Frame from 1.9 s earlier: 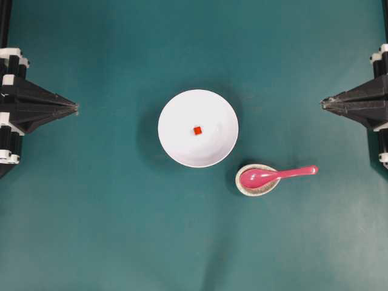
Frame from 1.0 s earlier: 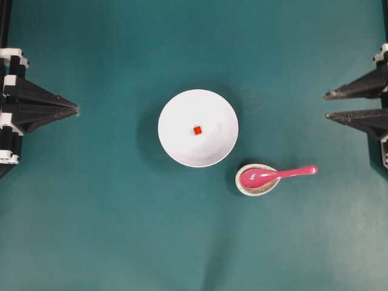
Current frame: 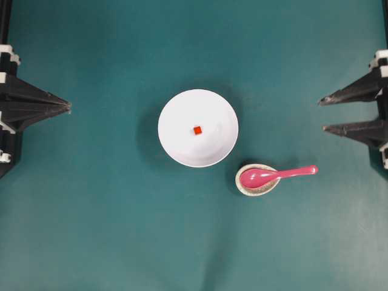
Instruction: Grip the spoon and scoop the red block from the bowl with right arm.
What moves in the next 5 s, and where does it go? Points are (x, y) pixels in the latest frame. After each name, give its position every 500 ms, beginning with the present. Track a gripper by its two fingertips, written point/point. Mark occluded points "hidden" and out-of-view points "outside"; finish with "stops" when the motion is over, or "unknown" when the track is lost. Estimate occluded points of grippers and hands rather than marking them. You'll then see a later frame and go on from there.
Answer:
robot's left gripper: (55, 103)/(54, 110) (51, 103)/(51, 109) (51, 103)/(51, 109) (51, 103)/(51, 109) (51, 98)/(50, 104) (51, 93)/(51, 100) stops
robot's right gripper: (329, 142)/(323, 95) (320, 165)/(311, 123) (327, 173)/(318, 135) (327, 173)/(320, 138) (319, 175)/(314, 140) (312, 186)/(306, 152) (305, 190)/(301, 157) (306, 188)/(301, 156) (305, 186)/(302, 159) stops

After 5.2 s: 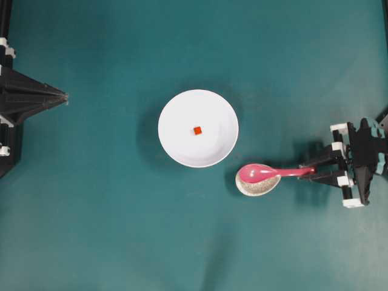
pink soup spoon: (273, 173) (273, 179) (270, 178) (265, 160) (249, 142) (240, 136) (251, 150) (271, 172) (267, 175) (268, 184) (270, 183)
robot's right gripper: (305, 184)/(302, 162) (307, 190)/(302, 167) (304, 187)/(299, 163) (299, 170)/(295, 145) (285, 151)/(283, 128) (263, 140)/(263, 121) (294, 160)/(294, 143) (295, 178)/(296, 162) (296, 181)/(298, 158) (296, 184)/(298, 156) (300, 202)/(295, 169)

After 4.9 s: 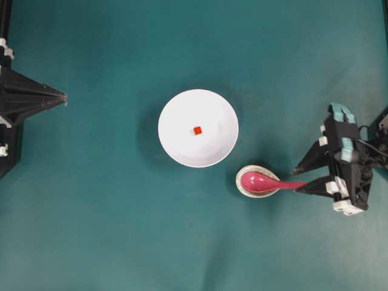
robot's left gripper: (50, 95)/(50, 101) (49, 94)/(49, 100) (46, 93)/(45, 99) (45, 92)/(45, 99) stops
robot's right gripper: (299, 200)/(295, 167) (297, 210)/(294, 179) (299, 206)/(297, 175) (308, 202)/(305, 172) (314, 203)/(311, 173) (308, 203)/(307, 173) (305, 199)/(304, 174) (304, 197)/(303, 172) (303, 195)/(303, 170) (303, 193)/(303, 172) (304, 199)/(302, 176)

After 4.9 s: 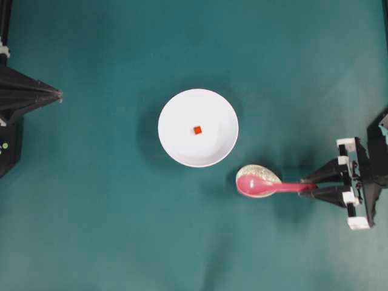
pink soup spoon: (272, 187) (258, 167) (246, 138) (237, 136) (230, 127) (228, 131) (221, 133) (210, 129) (202, 127) (197, 127) (195, 128)
small red block: (198, 130) (198, 130) (198, 130) (198, 130) (198, 130) (198, 130) (196, 130) (187, 127) (179, 124) (175, 122) (176, 124)
robot's left gripper: (43, 91)/(43, 97) (44, 91)/(43, 97) (48, 94)/(48, 101) stops
robot's right gripper: (305, 198)/(302, 176) (294, 179)/(292, 157) (286, 146)/(283, 124) (268, 139)/(269, 117) (254, 131)/(260, 111) (249, 136)/(255, 117) (240, 140)/(246, 121) (230, 137)/(236, 117) (219, 137)/(225, 117) (213, 136)/(219, 116) (215, 136)/(221, 117)

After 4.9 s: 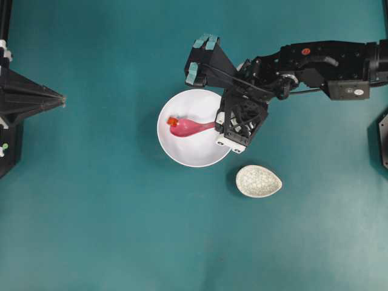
pink soup spoon: (193, 127) (203, 133) (207, 133) (208, 133) (208, 132) (209, 130) (209, 125) (207, 119) (208, 112) (209, 105) (209, 106)
small red block: (172, 121) (188, 131) (193, 131) (193, 130) (192, 128) (193, 126) (191, 122) (187, 115) (187, 109) (187, 102) (188, 102)
robot's right gripper: (214, 136)/(220, 117) (225, 145)/(231, 126) (231, 146)/(237, 127) (233, 147)/(239, 128) (232, 147)/(239, 128) (235, 144)/(241, 124) (242, 140)/(247, 120) (238, 136)/(243, 115) (238, 135)/(242, 113) (243, 121)/(248, 99) (244, 122)/(249, 100)

